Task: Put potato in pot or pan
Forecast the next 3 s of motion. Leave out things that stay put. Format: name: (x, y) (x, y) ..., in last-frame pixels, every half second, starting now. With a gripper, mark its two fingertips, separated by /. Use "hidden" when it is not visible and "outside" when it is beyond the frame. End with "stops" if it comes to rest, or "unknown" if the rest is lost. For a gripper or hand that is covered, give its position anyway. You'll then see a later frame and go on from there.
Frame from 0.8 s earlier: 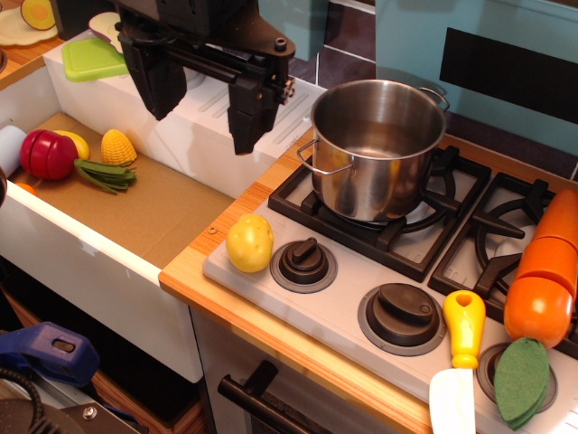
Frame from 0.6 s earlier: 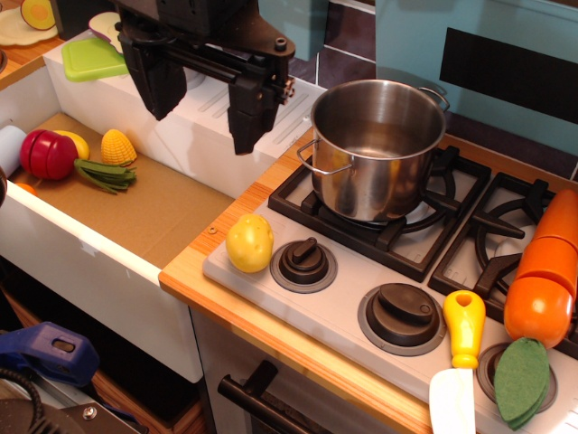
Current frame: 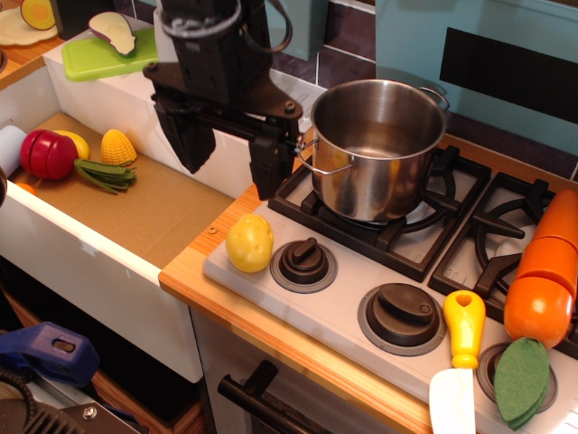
yellow toy potato: (249, 243) (248, 242) (239, 234) (231, 226) (249, 171) (308, 68) (350, 56)
black robot gripper: (194, 172)/(266, 199) (206, 213)/(271, 236) (205, 220)/(263, 240) (203, 228)/(256, 244) (222, 180)/(275, 199) (276, 74)/(337, 99) (320, 67)/(376, 86)

